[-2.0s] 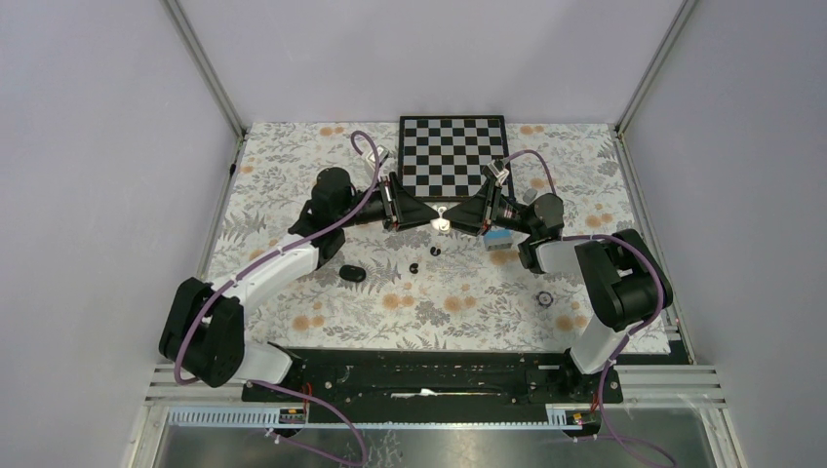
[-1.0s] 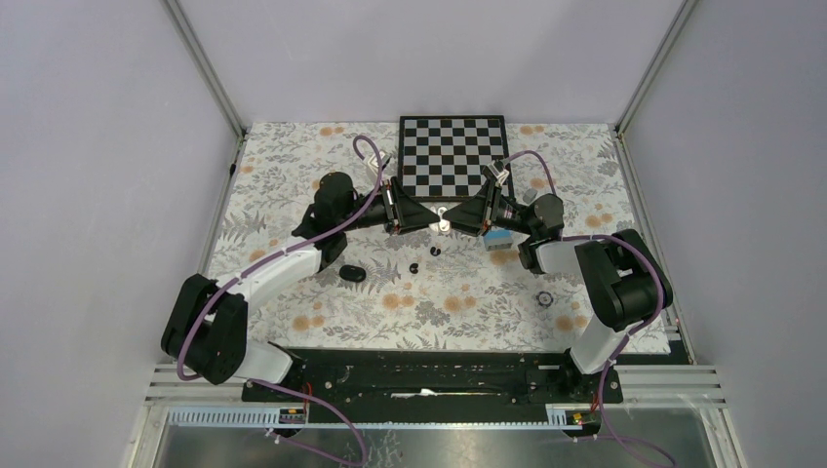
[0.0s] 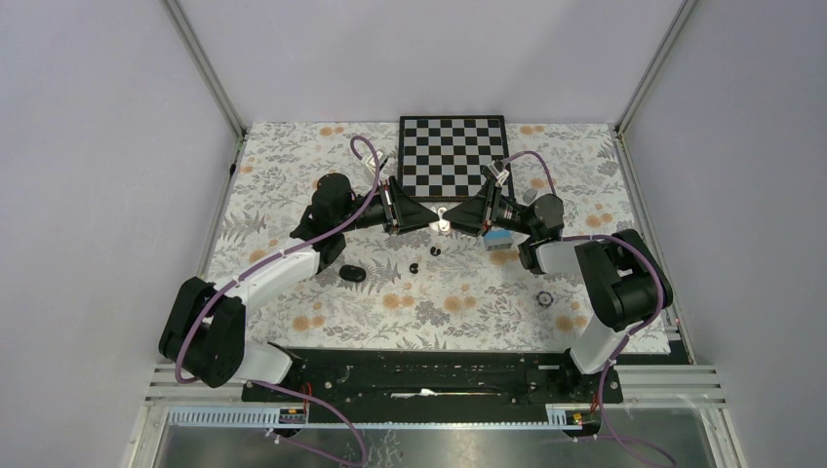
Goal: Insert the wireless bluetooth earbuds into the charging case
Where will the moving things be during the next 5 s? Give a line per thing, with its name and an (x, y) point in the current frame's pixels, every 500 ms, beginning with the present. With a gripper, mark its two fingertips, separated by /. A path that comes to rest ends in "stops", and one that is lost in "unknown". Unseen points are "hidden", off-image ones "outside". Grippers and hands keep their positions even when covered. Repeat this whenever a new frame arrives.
white charging case: (441, 224) (441, 224) (441, 224) (430, 220) (418, 220) (404, 235) (401, 236) (402, 245) stops
robot's left gripper: (436, 220)/(439, 216) (437, 219)/(439, 217) (437, 219)/(439, 217) (436, 220)/(438, 218) (413, 216)/(416, 213) (398, 235)/(401, 232) (397, 233)/(400, 231) (398, 243)/(400, 241) stops
robot's right gripper: (442, 215)/(440, 220) (442, 215)/(440, 220) (442, 215)/(440, 220) (443, 215)/(439, 222) (450, 222)/(447, 231) (470, 225)/(489, 229) (463, 238)/(477, 238) (458, 240)/(470, 239) (458, 235)/(472, 234) (462, 234)/(473, 234) (466, 232)/(475, 232)

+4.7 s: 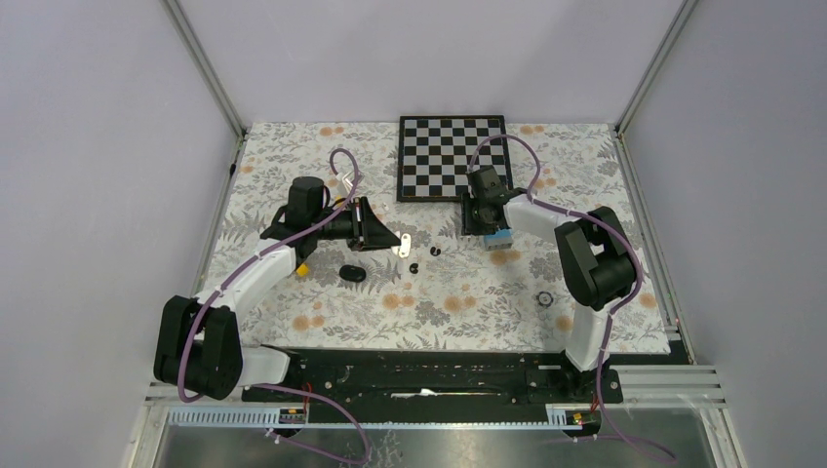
white charging case: (402, 246) (406, 248) (410, 250) (415, 252) (418, 247) (417, 254) stops
robot's left gripper: (398, 243)/(401, 241) (398, 244)/(401, 242) (398, 245)/(401, 243) (411, 249)/(414, 247) (416, 244)/(418, 241) (414, 250)/(417, 246) stops
robot's right gripper: (464, 233)/(475, 233) (467, 234)/(475, 233) (467, 233)/(471, 233) (473, 234)/(477, 233) (476, 239)/(480, 238) (466, 259)/(470, 256) (460, 263)/(470, 256) (456, 256)/(478, 255) (462, 256)/(473, 259) stops

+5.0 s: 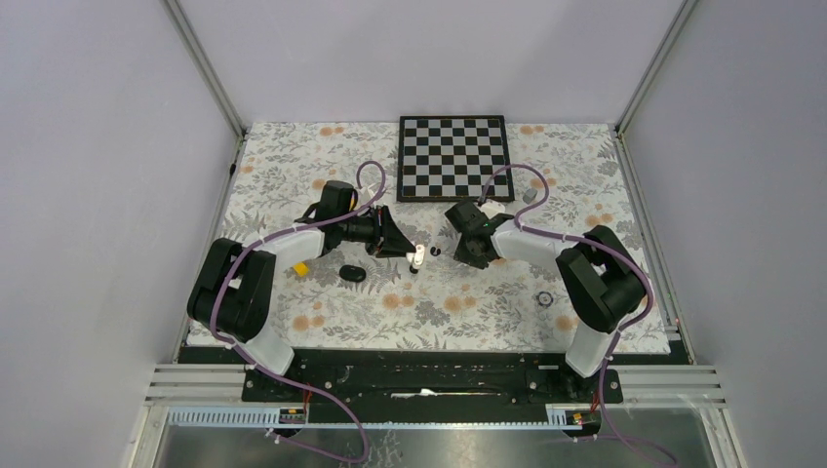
robot's left gripper: (413, 252)/(416, 249) (413, 252)/(416, 249) (412, 251)/(415, 249) (411, 254)/(414, 251) (411, 254)/(414, 252) (411, 255)/(413, 252) (411, 256)/(414, 253) (415, 256)/(418, 253) (420, 247)/(422, 244) (428, 253)/(430, 250) (430, 254)/(432, 250)
robot's right gripper: (463, 259)/(471, 262) (458, 258)/(462, 258) (456, 266)/(469, 261) (453, 258)/(470, 258) (460, 266)/(470, 268) (461, 262)/(469, 263) (460, 257)/(465, 258) (456, 246)/(461, 246) (448, 244)/(453, 242) (444, 240)/(448, 239) (449, 237)/(453, 235)

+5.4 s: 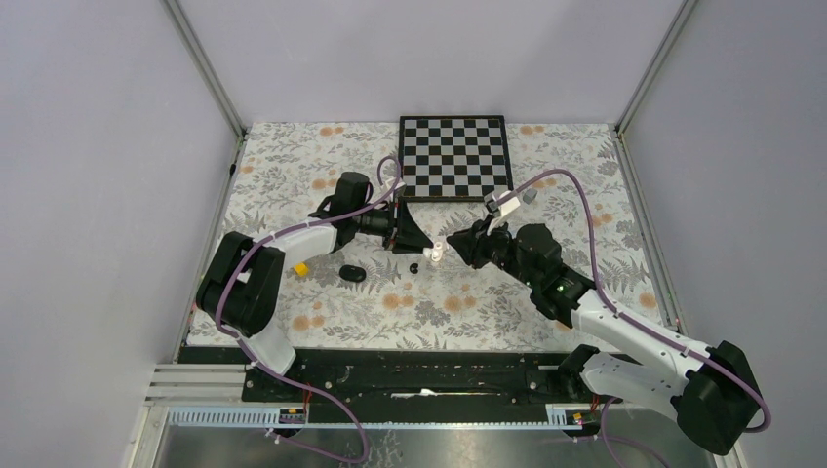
robot's right gripper: (448, 237)/(452, 234) (443, 245)/(447, 242) (444, 241)/(447, 237) (441, 240)/(445, 237) (439, 238)/(443, 234) (441, 236)/(444, 232) (439, 237)/(442, 233) (439, 238)/(442, 235) (443, 240)/(443, 240) (448, 235)/(451, 233) (480, 215)/(490, 216)

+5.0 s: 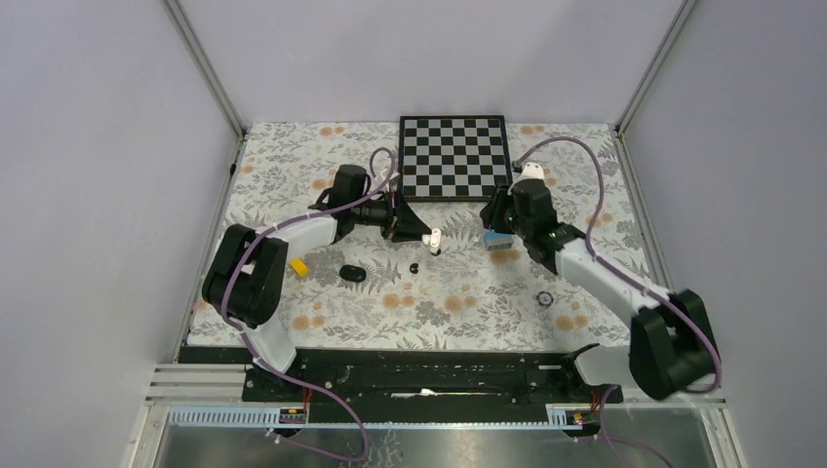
white charging case: (433, 239) (417, 261) (417, 266) stops
robot's left gripper: (429, 236)/(431, 232) (413, 258)/(417, 255) (414, 262)/(418, 260) stops
robot's right gripper: (480, 213)/(491, 214) (467, 240)/(478, 242) (474, 244)/(491, 244) (465, 238)/(478, 232) (467, 249)/(477, 241) (465, 243)/(475, 235) (466, 243)/(472, 238) (465, 244)/(473, 238) (462, 249)/(473, 241) stops

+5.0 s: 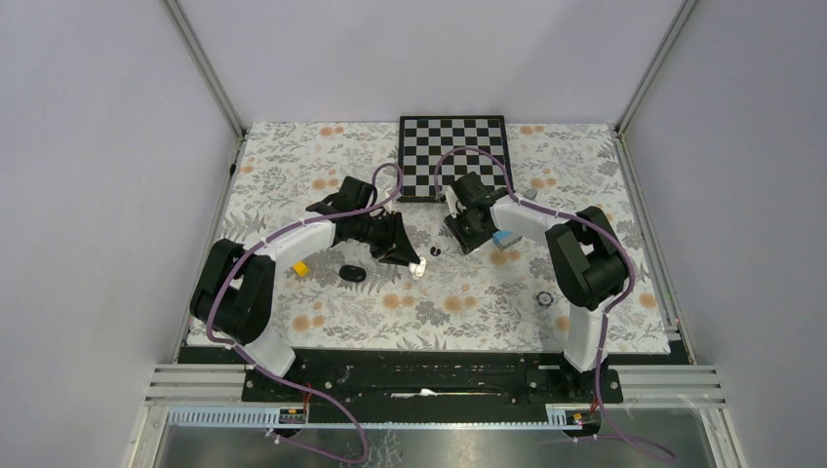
white charging case: (417, 268) (418, 268) (419, 268) (419, 268) (419, 269) (420, 269) (427, 257) (439, 237) (440, 222) (436, 214) (434, 211)
white earbud: hidden hidden hidden hidden (470, 251) (466, 247) hidden hidden hidden hidden (435, 204)
robot's left gripper: (415, 263)/(420, 261) (416, 264)/(420, 262) (416, 264)/(421, 261) (417, 264)/(421, 262) (417, 265)/(422, 262) (418, 265)/(422, 263) (423, 254)/(428, 252) (436, 231)/(439, 228) (438, 213)/(441, 209) (434, 211)/(436, 207) (433, 207)/(433, 202)
robot's right gripper: (465, 252)/(473, 246) (468, 252)/(475, 247) (467, 252)/(475, 246) (466, 251)/(474, 246) (468, 248)/(473, 245) (465, 246)/(470, 243) (456, 228)/(461, 225) (444, 208)/(448, 206) (440, 207)/(444, 205) (439, 203)/(443, 201) (439, 200)/(443, 199)

